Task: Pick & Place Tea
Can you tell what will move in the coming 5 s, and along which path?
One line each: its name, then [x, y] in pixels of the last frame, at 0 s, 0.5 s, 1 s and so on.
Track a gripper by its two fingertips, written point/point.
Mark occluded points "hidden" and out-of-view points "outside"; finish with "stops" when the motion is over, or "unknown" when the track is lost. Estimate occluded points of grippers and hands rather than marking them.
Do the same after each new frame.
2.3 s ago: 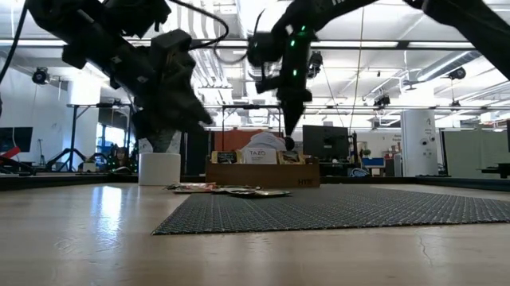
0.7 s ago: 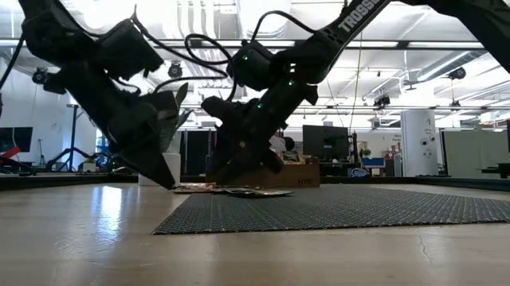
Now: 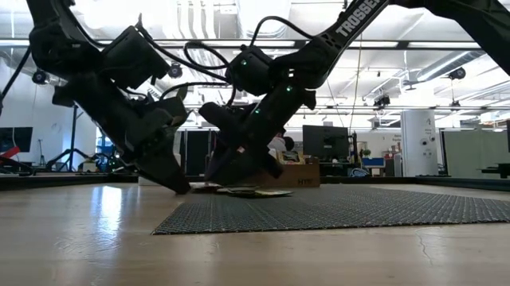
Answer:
orange tea packet: [196, 185] [194, 176] [192, 164] [192, 148] [208, 82] [209, 31] [204, 15] [203, 6] [210, 34] [214, 67] [242, 87]
robot's left gripper: [177, 204]/[180, 203] [179, 205]/[181, 205] [179, 184]/[181, 182] [152, 155]/[158, 149] [160, 93]/[162, 78] [170, 58]/[171, 44] [200, 18]/[199, 4] [203, 10]/outside [204, 10]/[203, 9] [203, 72]/[204, 72] [235, 93]/[235, 92]
robot's right gripper: [206, 179]/[216, 185] [198, 169]/[200, 171] [201, 144]/[201, 144] [205, 131]/[205, 131] [217, 55]/[217, 55] [225, 21]/[225, 21] [221, 2]/[221, 2] [221, 0]/[221, 0] [225, 30]/[225, 30] [244, 41]/[246, 50] [257, 56]/[258, 61]

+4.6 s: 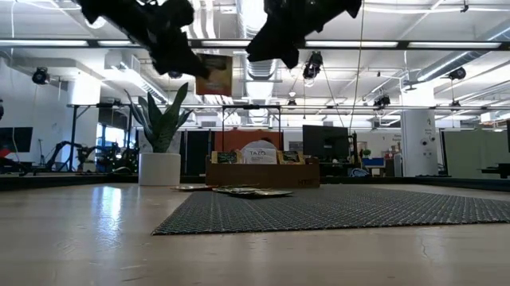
orange tea packet: [214, 75] [249, 91] [256, 87] [264, 83] [270, 86] [280, 112] [290, 144] [295, 153] [295, 155] [295, 160] [296, 164]
robot's left gripper: [208, 76]/[208, 76] [242, 92]/[242, 92] [254, 90]/[255, 90] [258, 84]/[258, 84] [261, 91]/[262, 91] [238, 96]/[243, 92] [201, 89]/[206, 85] [188, 95]/[195, 91] [185, 95]/[192, 91] [184, 95]/[191, 91] [184, 119]/[190, 115]
robot's right gripper: [247, 51]/[248, 58] [260, 59]/[261, 63] [264, 68]/[264, 72] [266, 74]/[266, 76] [267, 78]/[267, 78] [282, 101]/[282, 101] [288, 143]/[288, 143] [292, 147]/[292, 147] [294, 150]/[294, 150] [295, 159]/[294, 159] [294, 141]/[294, 143]

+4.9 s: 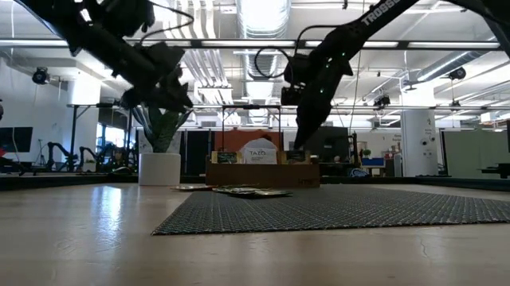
robot's left gripper: [185, 110]/[192, 106] [179, 127]/[185, 123] [178, 129]/[184, 125] [178, 129]/[184, 125] [178, 129]/[184, 125] [178, 129]/[184, 125] [179, 128]/[185, 124] [185, 125]/[192, 116] [185, 124]/[193, 115] [176, 172]/[186, 164] [160, 193]/[171, 188]
robot's right gripper: [295, 148]/[295, 149] [293, 136]/[294, 137] [290, 134]/[291, 136] [289, 132]/[289, 133] [282, 125]/[283, 127] [275, 121]/[275, 123] [271, 117]/[271, 121] [273, 119]/[274, 122] [272, 118]/[273, 121] [272, 119]/[274, 122] [274, 122]/[276, 126]

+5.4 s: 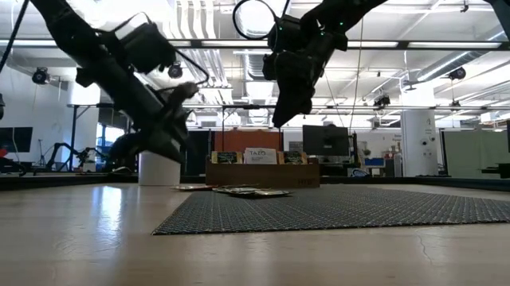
orange tea packet: [194, 188] [190, 188] [167, 189] [153, 191] [154, 193] [155, 194] [155, 194] [155, 194] [158, 190] [161, 184] [167, 173]
robot's left gripper: [185, 163]/[195, 156] [178, 192]/[189, 185] [135, 197]/[143, 193] [139, 186]/[137, 186] [140, 159]/[144, 160] [123, 179]/[134, 174] [122, 191]/[134, 185] [125, 192]/[136, 185] [135, 191]/[147, 182] [147, 181]/[155, 173] [157, 171]/[157, 170]
robot's right gripper: [274, 122]/[275, 125] [271, 122]/[273, 125] [271, 121]/[273, 125] [252, 118]/[253, 125] [224, 123]/[227, 132] [209, 118]/[213, 127] [199, 138]/[205, 146] [183, 160]/[189, 167] [184, 178]/[190, 185] [185, 186]/[192, 192] [181, 170]/[186, 176]

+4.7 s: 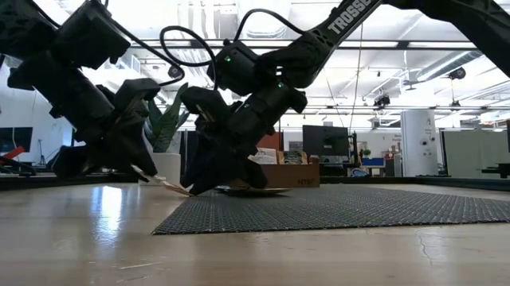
orange tea packet: [163, 181] [170, 168] [177, 156] [184, 143] [185, 143] [186, 142] [209, 136] [269, 135] [294, 145] [297, 153] [297, 161]
robot's left gripper: [149, 179]/[153, 175] [163, 160]/[163, 160] [178, 129]/[178, 129] [181, 127]/[181, 127] [182, 127]/[182, 127] [182, 127]/[182, 127] [179, 114]/[184, 113] [155, 95]/[162, 91] stops
robot's right gripper: [185, 186]/[191, 192] [192, 146]/[196, 151] [194, 107]/[193, 109] [197, 116]/[195, 118] [195, 120]/[194, 121] [195, 120]/[195, 120] [213, 120]/[213, 120] [272, 119]/[272, 119] [299, 134]/[299, 134] [300, 139]/[300, 139] [302, 148]/[301, 148]

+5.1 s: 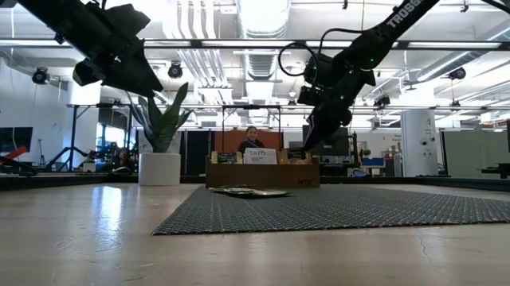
shiny green tea packet: [231, 188] [231, 188] [231, 188] [231, 188] [231, 188] [232, 183] [227, 173] [218, 125] [211, 107] [240, 50] [244, 17]
pile of tea packets: [253, 192] [253, 192] [253, 192] [253, 192] [250, 192] [243, 192] stops
dark woven placemat: [327, 207] [327, 207] [327, 207] [327, 207] [317, 208] [306, 208] stops
robot's left gripper: [154, 94]/[162, 89] [176, 105]/[184, 100] [218, 155]/[223, 153] [214, 184]/[219, 186] [225, 185]/[230, 186] [227, 189]/[232, 189] [232, 168]/[237, 168] [210, 97]/[215, 99] [204, 87]/[211, 90] [180, 57]/[190, 48] [204, 25]/[204, 10]
robot's right gripper: [303, 149]/[302, 150] [289, 125]/[290, 129] [274, 133]/[279, 141] [271, 165]/[280, 174] [247, 176]/[257, 187] [235, 173]/[242, 181] [239, 169]/[239, 169] [227, 117]/[227, 117] [221, 101]/[221, 101] [246, 51]/[246, 51] [262, 19]/[262, 19]

